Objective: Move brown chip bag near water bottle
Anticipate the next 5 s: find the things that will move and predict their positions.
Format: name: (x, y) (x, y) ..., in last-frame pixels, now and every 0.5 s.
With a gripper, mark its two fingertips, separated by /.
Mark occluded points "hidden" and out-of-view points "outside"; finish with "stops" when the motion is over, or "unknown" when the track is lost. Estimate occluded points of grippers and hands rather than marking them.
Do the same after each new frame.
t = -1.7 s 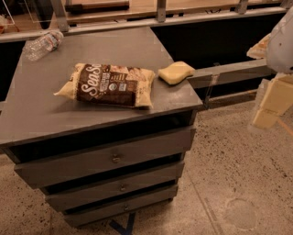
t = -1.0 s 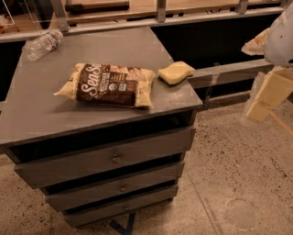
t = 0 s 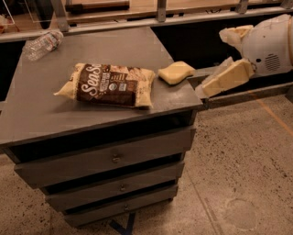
robot gripper with yellow fingers: (198, 93)/(220, 34) (187, 89)/(214, 29) (175, 84)/(207, 24) (162, 97)/(188, 35) (148, 110)/(168, 46) (137, 113)/(160, 53) (130, 114)/(155, 56) (127, 114)/(152, 61) (124, 117)/(149, 66) (124, 114)/(148, 70) (125, 102)/(143, 77)

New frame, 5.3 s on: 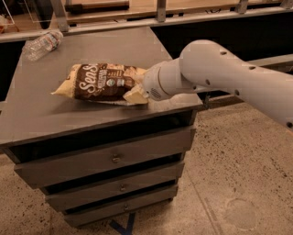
brown chip bag: (108, 84) (98, 82) (91, 76) (88, 67) (89, 55) (90, 49) (88, 43) (88, 40) stops
robot gripper with yellow fingers: (124, 96)/(139, 79) (118, 89)/(130, 76) (112, 74)/(122, 66) (109, 58)/(117, 54) (109, 45)/(116, 41) (110, 39)/(115, 35) (109, 33)/(114, 29) (106, 29)/(111, 25) (106, 29)/(111, 25) (105, 29)/(110, 25) (103, 28)/(108, 24)

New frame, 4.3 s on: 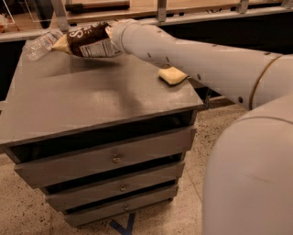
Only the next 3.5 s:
robot gripper with yellow fingers: (106, 29)/(111, 25) (103, 29)/(109, 24) (101, 28)/(106, 24) (99, 28)/(105, 24) (98, 29)/(105, 24) (88, 39)/(117, 17) (87, 44)/(130, 11) (99, 41)/(146, 6)

